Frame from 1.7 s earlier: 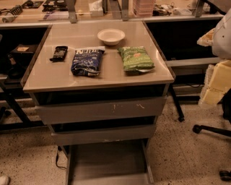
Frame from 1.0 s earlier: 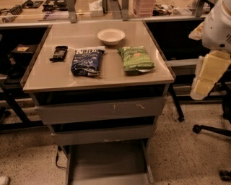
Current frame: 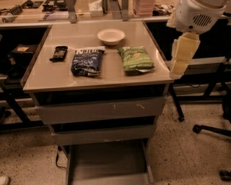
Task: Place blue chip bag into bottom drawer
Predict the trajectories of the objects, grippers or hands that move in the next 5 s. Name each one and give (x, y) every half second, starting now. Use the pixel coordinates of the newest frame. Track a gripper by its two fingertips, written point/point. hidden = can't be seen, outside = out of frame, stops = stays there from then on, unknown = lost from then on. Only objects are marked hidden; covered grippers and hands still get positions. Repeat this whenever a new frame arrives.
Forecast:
robot gripper: (175, 77)/(168, 25) (160, 70)/(155, 21) (145, 63)/(143, 16) (130, 59)/(130, 14) (116, 59)/(118, 17) (102, 60)/(107, 21) (91, 65)/(96, 28) (82, 69)/(88, 33) (82, 72)/(88, 37) (83, 75)/(91, 42) (84, 75)/(93, 44)

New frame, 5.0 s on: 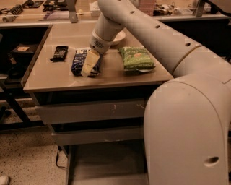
blue chip bag: (88, 61) (87, 62) (87, 63) (86, 63) (84, 61) (84, 61) (84, 61) (85, 64) (88, 69) (92, 76) (91, 79)
robot gripper: (84, 75)/(93, 44) (85, 75)/(93, 46) (86, 75)/(94, 48) (87, 75)/(94, 56) (88, 73)/(91, 68) (88, 72)/(90, 68) (88, 72)/(90, 69) (90, 75)/(91, 72) (93, 82)/(95, 78) (97, 91)/(98, 88) (97, 94)/(98, 91)

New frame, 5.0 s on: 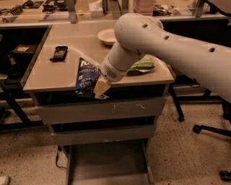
blue chip bag: (91, 79) (94, 96) (96, 113) (97, 127) (97, 142) (98, 155) (97, 156) (101, 160) (104, 160) stops
robot gripper: (97, 94)/(98, 91) (99, 112)/(100, 108) (101, 130)/(102, 126) (101, 144)/(102, 140) (101, 158)/(102, 155) (101, 169)/(102, 166) (100, 171)/(101, 167) (103, 173)/(104, 169) (105, 172)/(106, 169) (106, 171)/(106, 168) (106, 170)/(106, 167)

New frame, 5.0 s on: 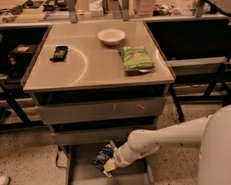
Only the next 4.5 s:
blue chip bag: (105, 159) (105, 160) (105, 162) (105, 163) (106, 164) (106, 167) (106, 170) stops
robot gripper: (106, 170)/(106, 167) (105, 171)/(105, 168) (105, 171)/(105, 168) (104, 172)/(105, 169) (105, 173)/(105, 170) (105, 175)/(105, 172) (104, 176)/(105, 173) stops

